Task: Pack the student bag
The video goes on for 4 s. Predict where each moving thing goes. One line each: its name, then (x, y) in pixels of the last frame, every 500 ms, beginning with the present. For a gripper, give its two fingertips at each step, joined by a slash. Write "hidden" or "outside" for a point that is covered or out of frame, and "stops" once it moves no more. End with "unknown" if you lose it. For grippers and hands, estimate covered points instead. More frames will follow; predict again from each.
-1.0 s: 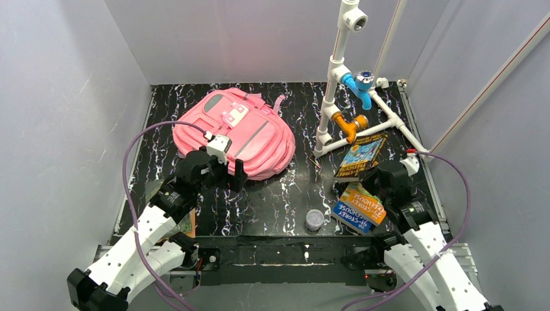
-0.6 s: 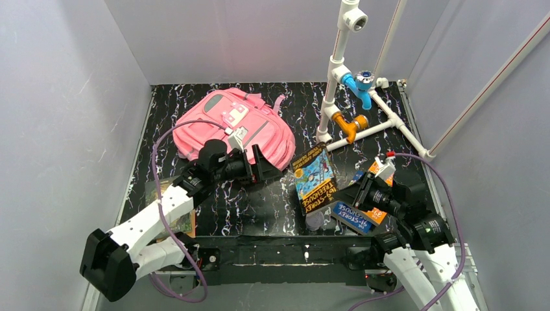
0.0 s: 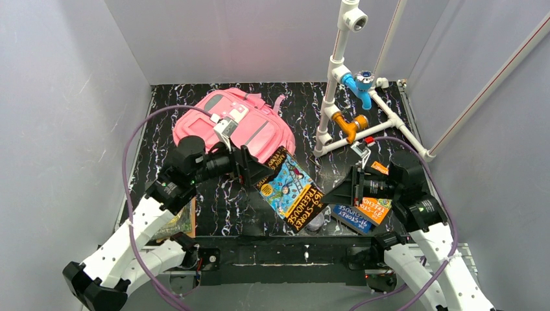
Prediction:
black and blue illustrated Treehouse book: (290, 189) (284, 194) (278, 205) (279, 197) (283, 184) (303, 184) (311, 186) stops
robot's left gripper: (259, 160)/(274, 171) (266, 170)/(275, 179) (272, 186)/(270, 191) (272, 182)/(273, 182) (272, 170)/(273, 170) (242, 172)/(262, 175) (258, 155)/(274, 165) (257, 149)/(263, 154) (258, 137)/(267, 144)
robot's right gripper: (320, 198)/(321, 197) (318, 201)/(318, 201) (312, 206)/(312, 205) (307, 198)/(309, 192) (299, 193)/(299, 193) (313, 196)/(315, 197) (319, 195)/(321, 196) (318, 195)/(321, 197) (312, 197)/(314, 198)

